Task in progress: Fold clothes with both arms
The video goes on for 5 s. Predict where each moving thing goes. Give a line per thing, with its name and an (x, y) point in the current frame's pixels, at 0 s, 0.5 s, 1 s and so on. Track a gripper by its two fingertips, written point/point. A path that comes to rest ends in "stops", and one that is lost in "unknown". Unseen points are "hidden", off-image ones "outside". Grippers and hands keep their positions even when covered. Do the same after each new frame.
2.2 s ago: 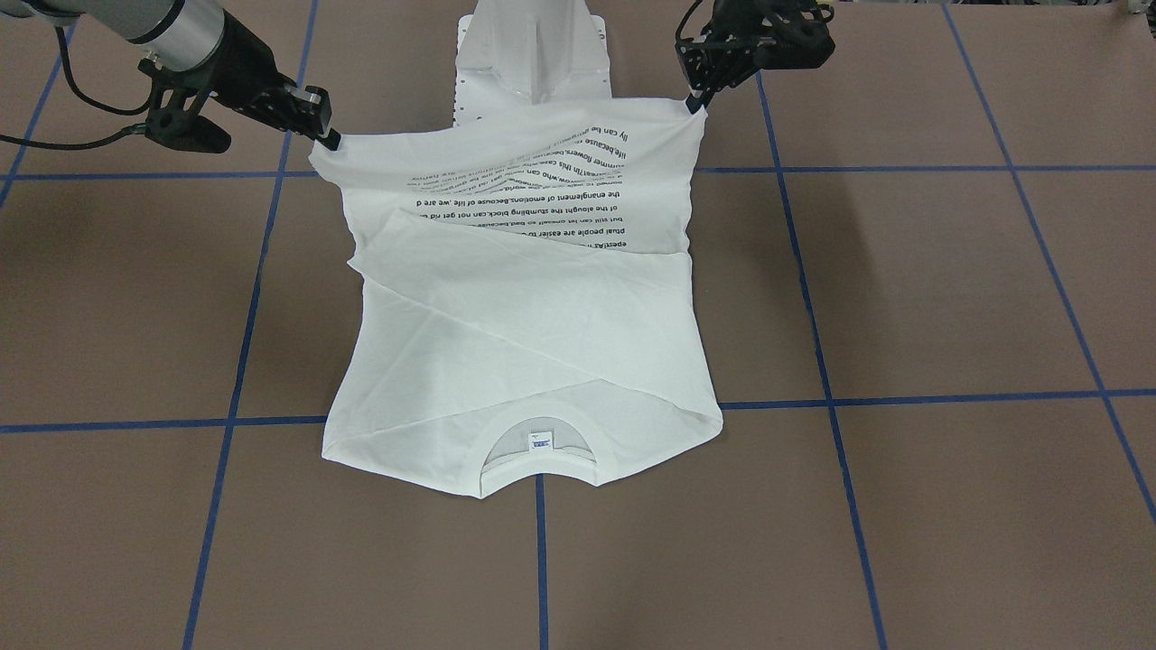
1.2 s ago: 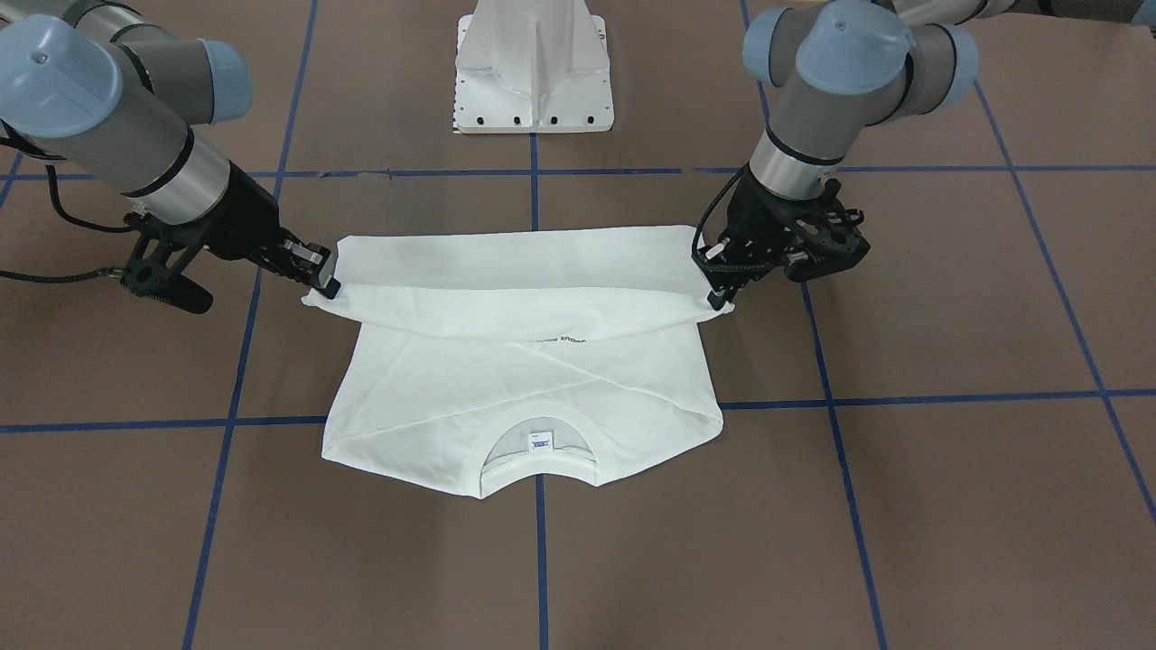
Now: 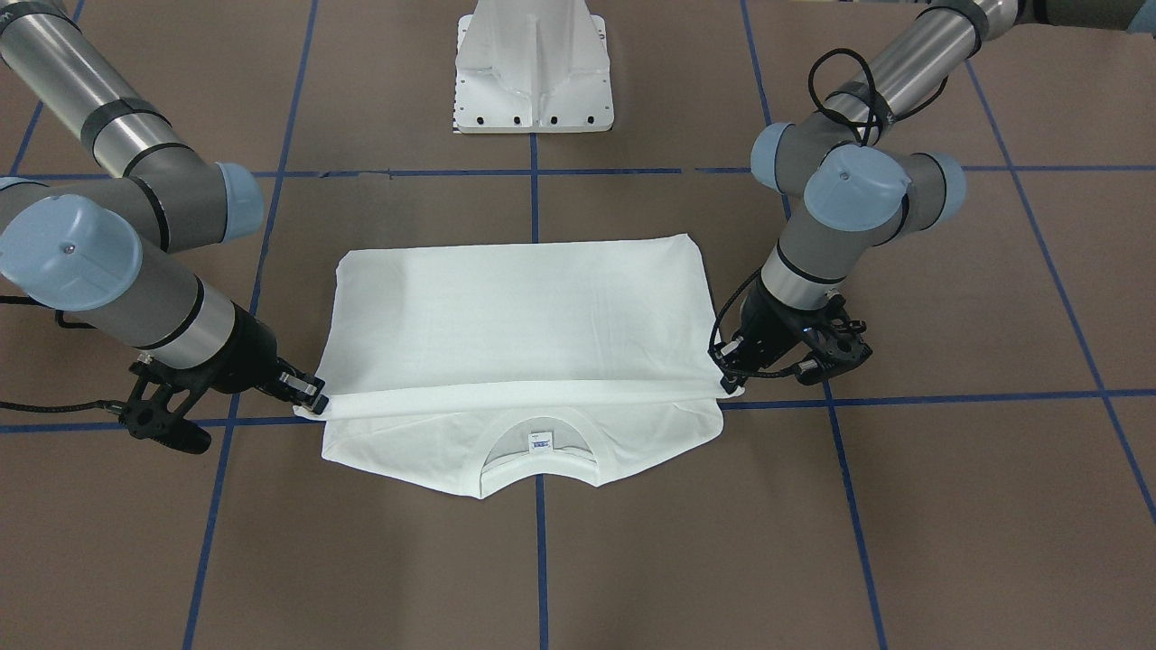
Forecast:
white T-shirt: (524, 358) (524, 358) (524, 358) (524, 358) (524, 358) (524, 358) (524, 358) (520, 356) (510, 351) (501, 347) (477, 320)
robot's left gripper: (728, 389)/(727, 389) (722, 386)/(721, 387) (728, 382)/(710, 388) (747, 367)/(695, 383) (742, 353)/(687, 367) stops
robot's right gripper: (326, 412)/(323, 411) (340, 413)/(337, 412) (355, 409)/(341, 404) (368, 410)/(312, 394) (350, 340)/(294, 330) (365, 289)/(312, 280) (382, 279)/(330, 270) (384, 274)/(331, 266) (380, 273)/(344, 267) (354, 265)/(352, 264) (307, 221)/(306, 221)

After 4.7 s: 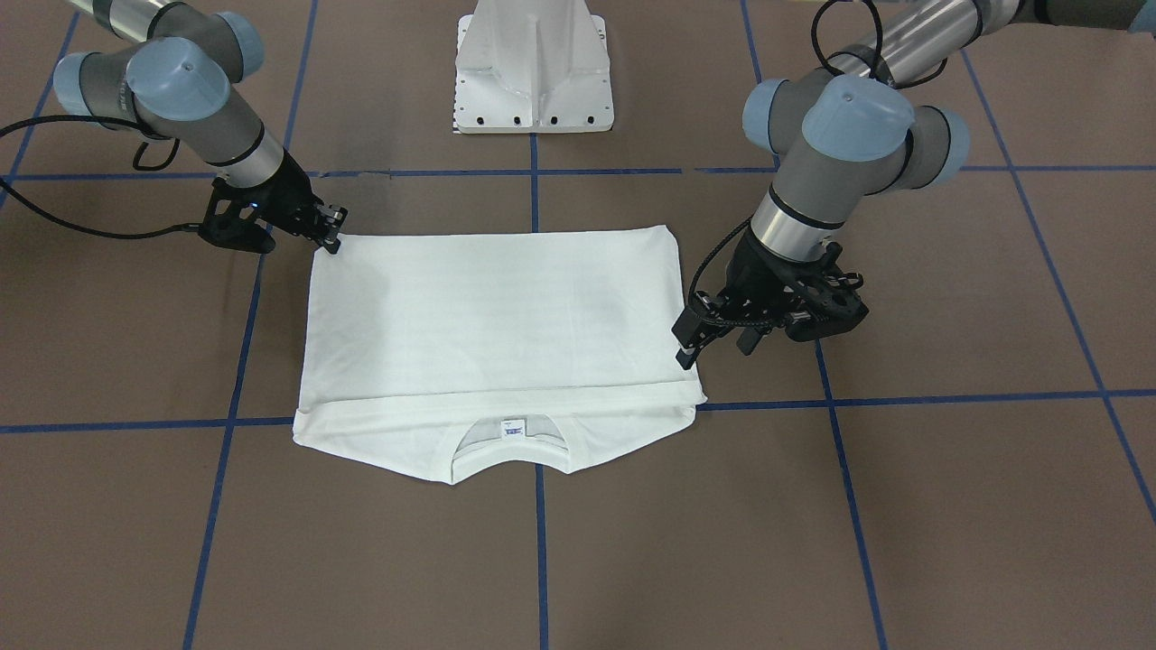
white T-shirt: (497, 345) (464, 303) (431, 262) (399, 220) stops
robot's left gripper: (740, 353)/(684, 365) (739, 352)/(683, 363) (741, 353)/(685, 364) (739, 352)/(682, 362) (721, 328)/(663, 334) (663, 247)/(612, 249) (612, 194)/(569, 199) (603, 185)/(562, 191) (600, 194)/(568, 199) (590, 200)/(574, 202) (589, 201)/(575, 203)
robot's right gripper: (336, 251)/(334, 251) (299, 188)/(298, 188) (316, 97)/(314, 97) (332, 63)/(329, 63) (364, 91)/(319, 98) (360, 122)/(308, 136) (345, 140)/(293, 156) stops

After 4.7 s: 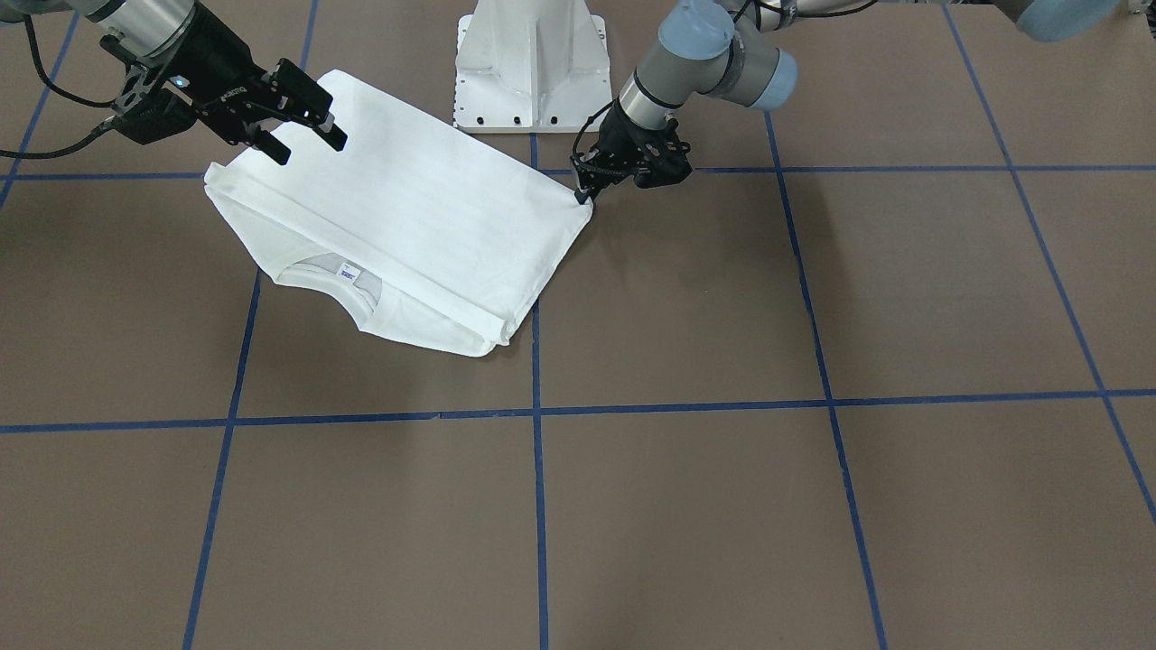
white T-shirt: (397, 218) (397, 218) (397, 218) (397, 218) (397, 218) (413, 230) (468, 270) (507, 307) (521, 337) (534, 363) (547, 383)
robot's left gripper: (585, 201)/(578, 202) (596, 200)/(570, 203) (596, 200)/(567, 204) (594, 201)/(566, 205) (587, 203)/(569, 206) (578, 209)/(576, 209) (623, 267)/(622, 267) (696, 360)/(694, 361) (683, 441)/(682, 441) (662, 512)/(660, 512) (686, 536)/(684, 537)
robot's right gripper: (343, 147)/(291, 161) (342, 148)/(290, 161) (341, 148)/(289, 161) (338, 149)/(286, 162) (334, 150)/(282, 163) (331, 152)/(279, 164) (331, 153)/(279, 166) (331, 154)/(279, 167) (332, 154)/(280, 167) (330, 157)/(278, 170) (327, 165)/(275, 177)

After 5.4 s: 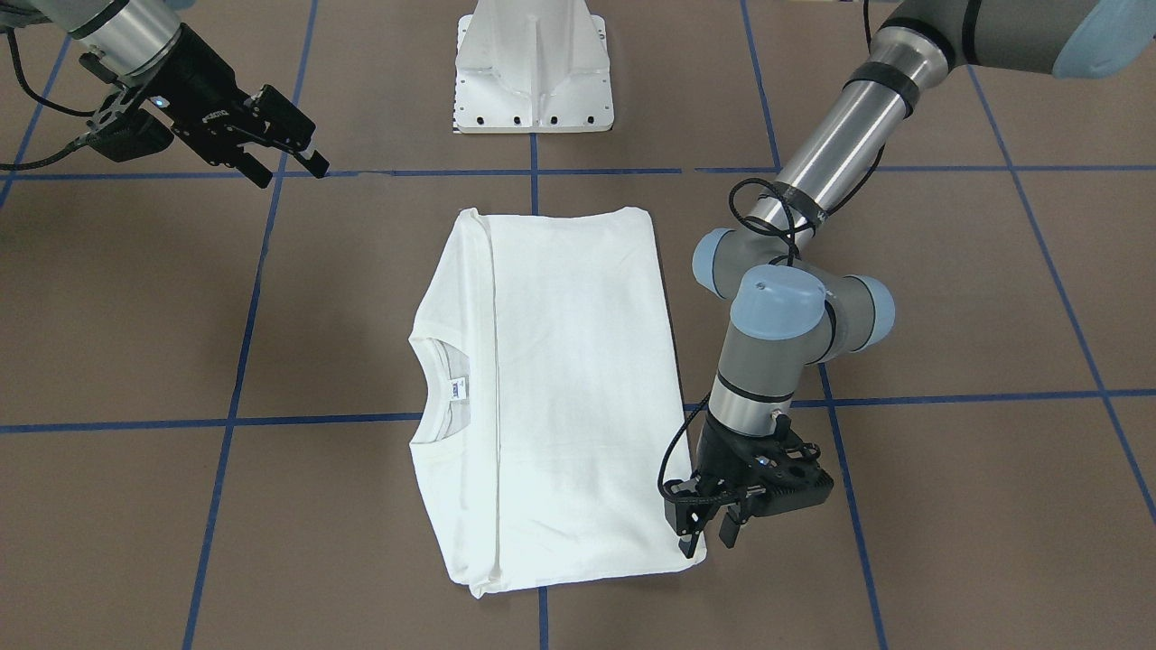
robot's left gripper: (718, 543)/(686, 550) (790, 535)/(724, 541) (808, 426)/(747, 419) (811, 321)/(753, 302) (812, 308)/(755, 289) (802, 307)/(745, 289) (799, 308)/(742, 290) (792, 310)/(735, 293) (777, 306)/(721, 289) (760, 304)/(704, 287) (703, 270)/(652, 263)
robot's right gripper: (324, 174)/(272, 184) (349, 200)/(290, 207) (433, 223)/(364, 227) (484, 237)/(420, 242) (502, 235)/(443, 243) (493, 241)/(436, 248) (489, 241)/(432, 248) (480, 247)/(422, 253) (435, 248)/(374, 253) (410, 257)/(346, 263) (417, 241)/(349, 251)

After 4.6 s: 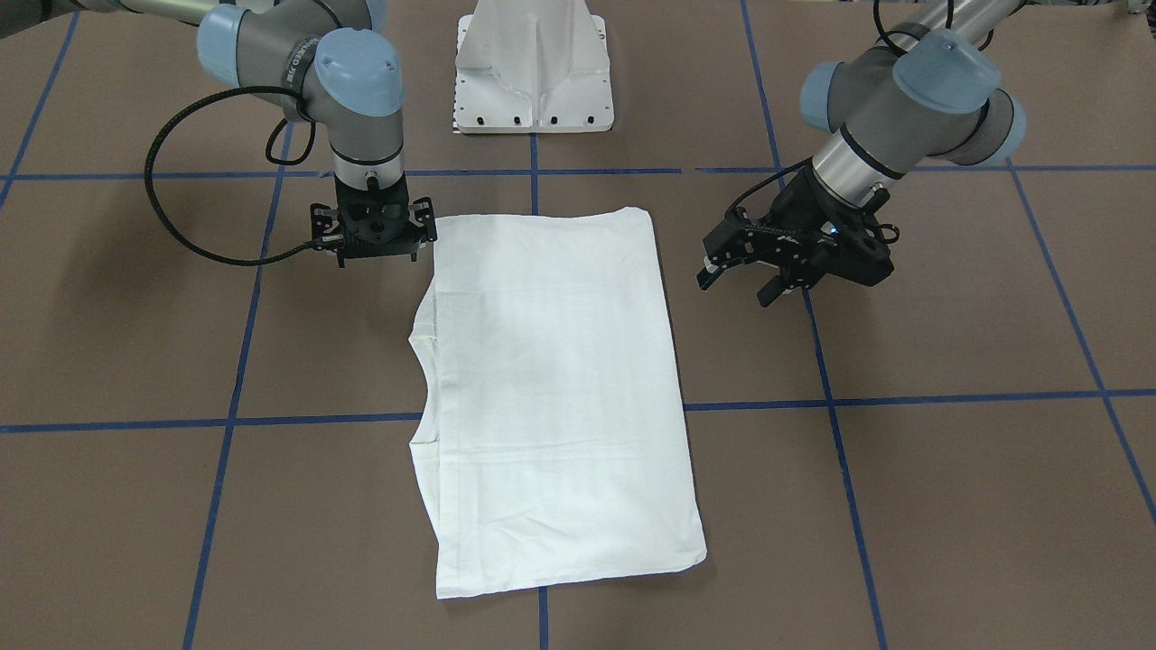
robot's left gripper: (757, 303)/(702, 286) (691, 263)/(641, 258) (650, 234)/(606, 239) (649, 229)/(606, 238) (649, 226)/(605, 235) (655, 226)/(612, 237) (657, 226)/(614, 238) (654, 230)/(615, 240) (641, 235)/(619, 241) (634, 236)/(623, 239) (627, 229)/(624, 230)
robot's right gripper: (410, 258)/(345, 264) (416, 236)/(348, 247) (412, 209)/(344, 221) stops

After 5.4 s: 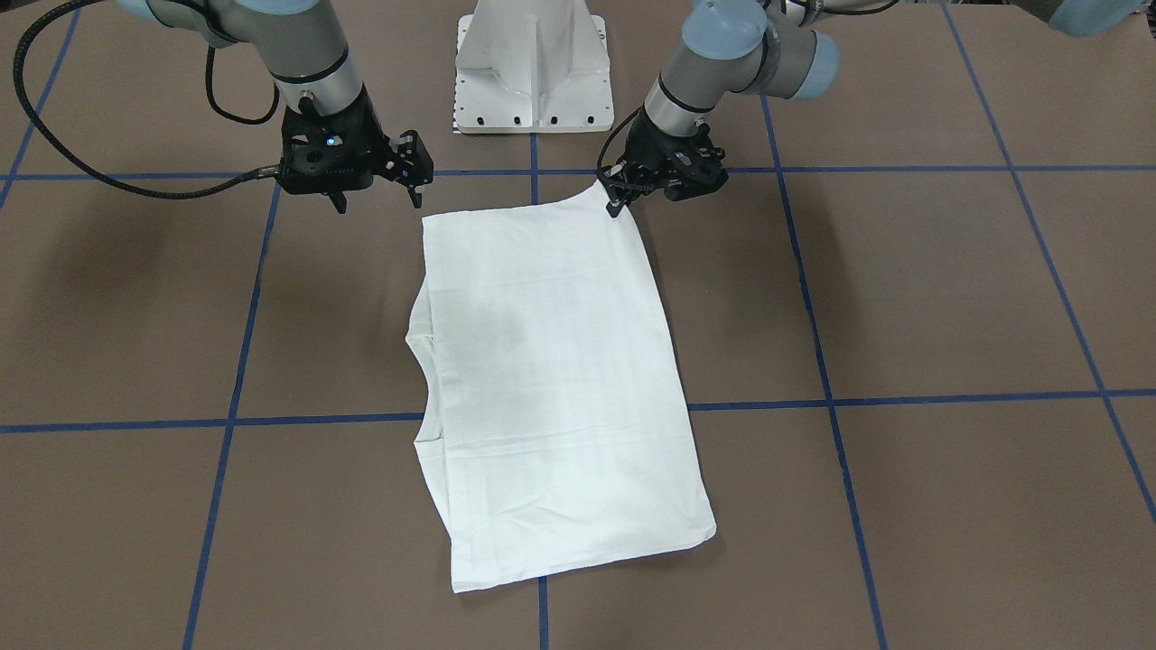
robot's right gripper: (416, 205)/(347, 210) (416, 197)/(347, 202) (431, 204)/(366, 201) (459, 229)/(400, 217) (477, 247)/(426, 227) (469, 252)/(420, 229) (466, 248)/(418, 225) (469, 243)/(422, 218) stops

